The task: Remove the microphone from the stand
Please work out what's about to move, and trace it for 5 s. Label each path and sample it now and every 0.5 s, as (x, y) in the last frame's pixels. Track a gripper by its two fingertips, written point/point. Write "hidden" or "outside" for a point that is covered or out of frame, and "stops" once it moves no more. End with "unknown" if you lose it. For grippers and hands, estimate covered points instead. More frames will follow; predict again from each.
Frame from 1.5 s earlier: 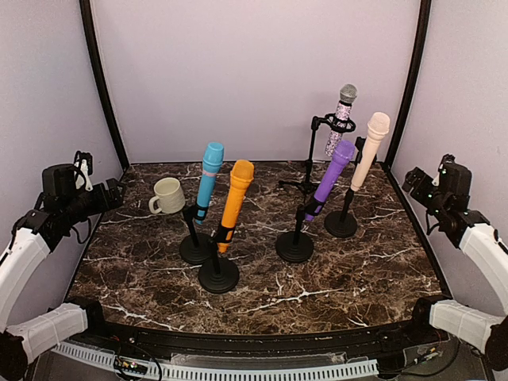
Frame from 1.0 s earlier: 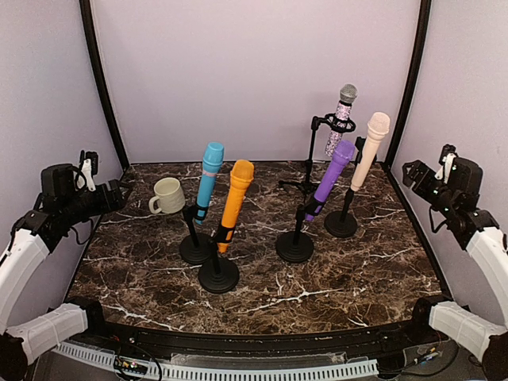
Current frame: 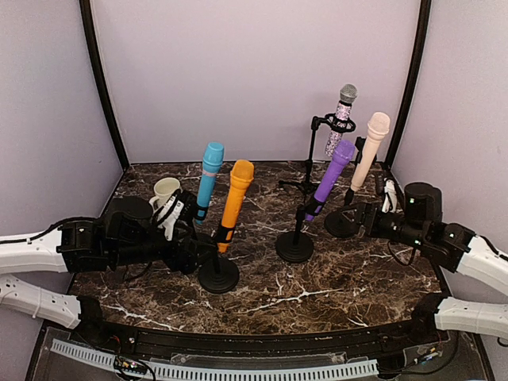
orange microphone: (234, 203) (234, 203) (234, 203) (234, 203) (241, 208) (270, 211) (279, 212) (280, 213) (282, 211) (283, 209) (286, 207)
black microphone stand: (218, 264) (218, 264) (218, 264) (218, 264) (223, 268) (245, 270) (251, 270) (252, 270) (256, 269) (258, 269) (261, 269)
left gripper: (217, 250)/(213, 240) (219, 250)/(215, 241) (221, 250)/(218, 242) (221, 249)/(220, 243) (225, 251)/(224, 247) (248, 252)/(247, 247) (255, 252)/(254, 248) (257, 252)/(255, 248) (261, 252)/(259, 247) (263, 251)/(261, 247) (266, 250)/(264, 246)
right gripper: (340, 212)/(348, 206) (333, 210)/(342, 204) (325, 208)/(335, 202) (322, 207)/(332, 201) (326, 202)/(336, 195) (310, 190)/(320, 185) (284, 188)/(295, 183) (276, 190)/(286, 183) (273, 191)/(282, 185) (274, 190)/(279, 186) (277, 187)/(279, 185)

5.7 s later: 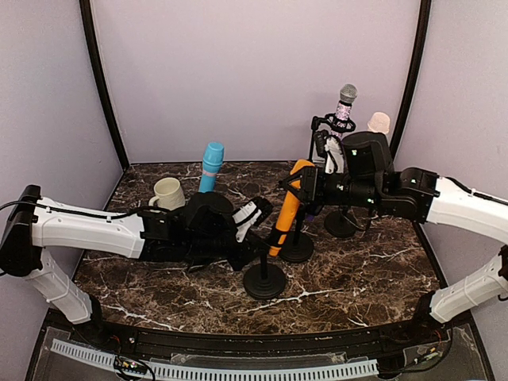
orange microphone: (290, 204) (291, 204) (291, 205) (293, 206) (294, 204) (296, 203) (298, 203) (297, 202) (298, 200) (301, 191) (305, 176)
right gripper: (282, 183)/(279, 184) (284, 183)/(279, 184) (284, 186)/(279, 184) (286, 187)/(279, 184) (288, 183)/(279, 184) (291, 180)/(279, 183) (293, 182)/(279, 183) (293, 183)/(279, 184) (292, 180)/(279, 184) (296, 168)/(287, 174) (302, 151)/(301, 155)

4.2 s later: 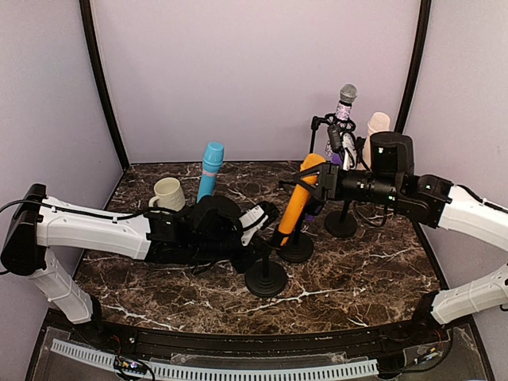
orange microphone: (299, 198) (303, 184) (306, 169) (316, 180) (335, 231) (358, 252) (378, 255) (386, 253) (380, 254) (357, 253) (366, 258)
black microphone stand: (267, 267) (265, 266) (264, 265) (259, 266) (251, 269) (224, 275) (188, 279) (161, 259) (133, 234) (123, 225) (124, 220)
left gripper: (272, 249)/(271, 244) (271, 249)/(269, 244) (270, 249)/(268, 244) (265, 249)/(263, 244) (256, 250)/(255, 245) (227, 251)/(226, 247) (187, 254)/(188, 249) (160, 236)/(160, 232) (131, 215)/(129, 210) (122, 208)/(119, 204) (123, 202)/(120, 197)
right gripper: (293, 177)/(279, 183) (299, 160)/(294, 165) (305, 143)/(308, 146) (315, 154)/(322, 155) (329, 207)/(335, 202) (355, 228)/(361, 222) (377, 233)/(385, 225) (387, 233)/(394, 225) (384, 234)/(393, 225) (382, 231)/(391, 217) (382, 227)/(392, 213)

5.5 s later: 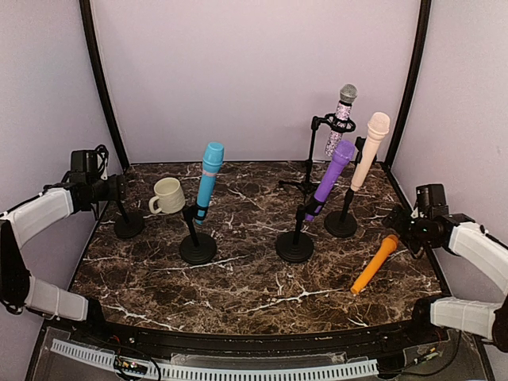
orange microphone: (375, 263) (372, 261) (363, 256) (361, 256) (367, 258) (368, 258) (363, 256) stops
blue microphone: (208, 179) (208, 179) (208, 179) (208, 179) (208, 179) (207, 180) (203, 181) (204, 181) (205, 182) (237, 198) (261, 209)
black microphone stand: (196, 237) (196, 237) (196, 237) (196, 237) (196, 237) (196, 239) (195, 242) (194, 242) (197, 244) (220, 258) (239, 267)
left gripper: (125, 195)/(121, 190) (124, 185)/(118, 180) (161, 187)/(155, 183) (186, 215)/(183, 206) (194, 223)/(193, 214) (195, 222)/(194, 216) (193, 225)/(192, 220) (193, 223)/(192, 218) (194, 223)/(194, 218) (219, 238)/(218, 234) (240, 248)/(239, 244)
right gripper: (383, 223)/(393, 210) (388, 202)/(397, 194) (369, 182)/(377, 176) (345, 177)/(352, 172) (333, 178)/(341, 174) (323, 182)/(331, 178) (318, 184)/(326, 180) (314, 184)/(322, 180) (311, 180)/(319, 176) (297, 179)/(304, 175) (274, 185)/(282, 180)

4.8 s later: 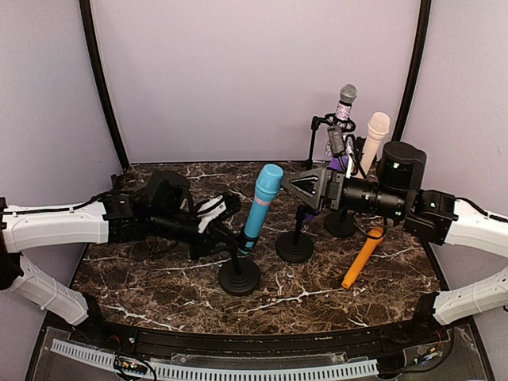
blue microphone: (260, 207) (263, 211) (265, 213) (266, 212) (266, 209) (267, 206) (269, 205) (269, 205) (270, 204) (272, 203) (273, 201)
left gripper: (239, 248)/(238, 243) (241, 250)/(240, 245) (241, 251)/(240, 246) (242, 251)/(241, 246) (243, 249)/(242, 245) (244, 247)/(244, 242) (246, 246)/(245, 241) stops
right gripper: (283, 183)/(290, 178) (261, 188)/(271, 184) (254, 190)/(264, 187) (259, 189)/(268, 187) (260, 184)/(268, 183) (262, 179)/(269, 178) (264, 178)/(271, 177) (264, 179)/(271, 178) (264, 180)/(271, 178) (267, 177)/(273, 175) (268, 175)/(275, 174)

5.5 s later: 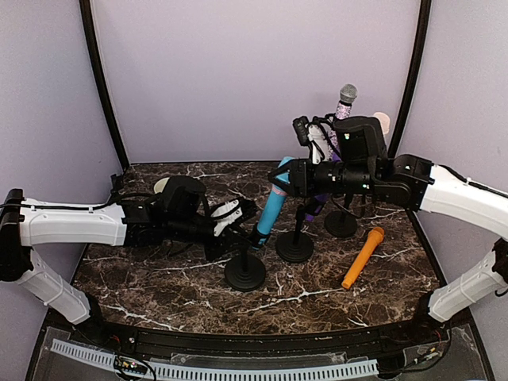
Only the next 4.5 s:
blue microphone: (274, 201) (277, 199) (282, 195) (283, 193) (288, 178) (312, 174) (323, 201) (320, 233) (338, 243) (354, 245)
black microphone stand: (245, 262) (248, 261) (249, 260) (249, 260) (250, 260) (239, 256) (195, 242) (155, 225) (145, 219) (146, 218)
left gripper: (250, 245)/(249, 240) (252, 245)/(251, 240) (253, 245)/(252, 240) (253, 245)/(252, 240) (254, 245)/(254, 240) (242, 241)/(241, 236) (197, 225)/(196, 220) (158, 205)/(157, 200) (147, 199)/(145, 194) (147, 197)/(144, 193)
right gripper: (268, 176)/(275, 175) (272, 174)/(279, 172) (278, 168)/(284, 167) (279, 165)/(286, 164) (286, 146)/(294, 146) (314, 140)/(322, 139) (323, 169)/(330, 167) (318, 203)/(326, 198) (340, 211)/(347, 206) (358, 214)/(365, 208)

